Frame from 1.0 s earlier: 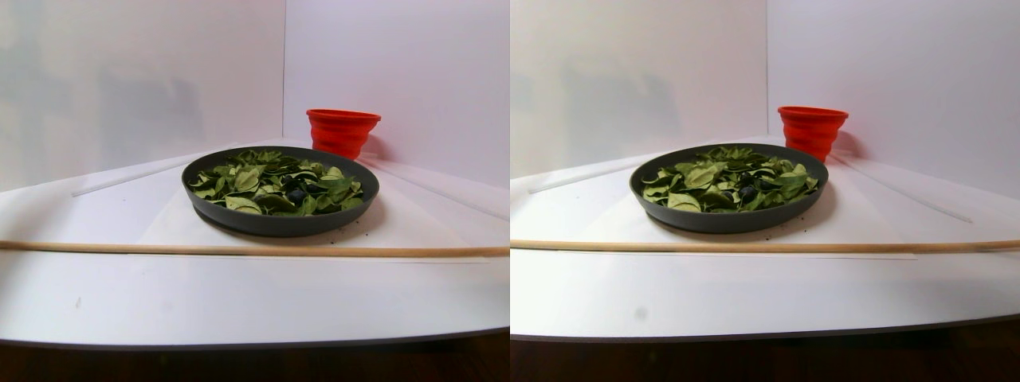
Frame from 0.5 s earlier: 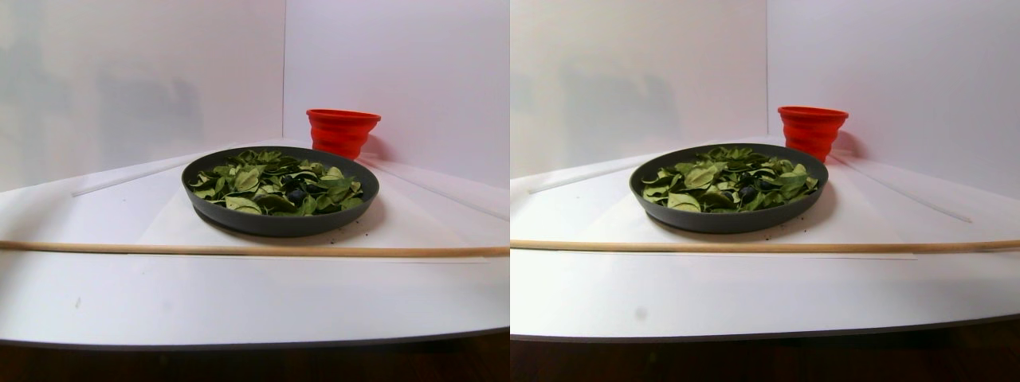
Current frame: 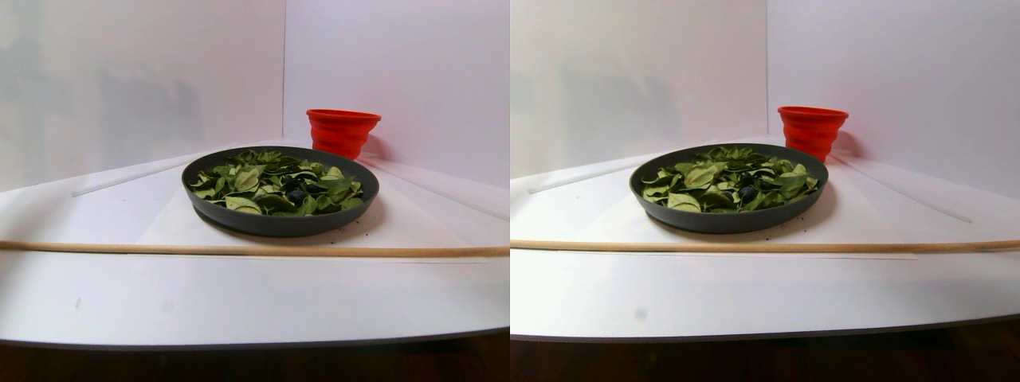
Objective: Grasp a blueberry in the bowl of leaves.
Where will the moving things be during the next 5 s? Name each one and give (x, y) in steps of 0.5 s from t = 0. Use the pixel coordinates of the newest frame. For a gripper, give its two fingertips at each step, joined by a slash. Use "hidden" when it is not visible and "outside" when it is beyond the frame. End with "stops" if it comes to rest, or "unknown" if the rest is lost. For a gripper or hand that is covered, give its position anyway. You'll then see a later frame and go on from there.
gripper: outside outside outside outside outside outside (300, 32)/(343, 24) (301, 67)/(341, 62) (300, 98)/(337, 96) (293, 125)/(326, 124) (285, 151)/(316, 153)

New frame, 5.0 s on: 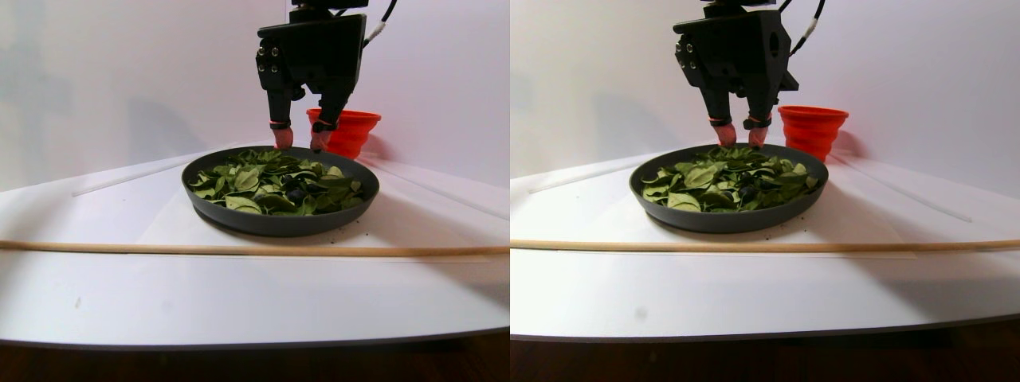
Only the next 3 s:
gripper: (285, 151)/(316, 153) (284, 166)/(313, 169) (283, 182)/(310, 185) (283, 192)/(309, 196) stops

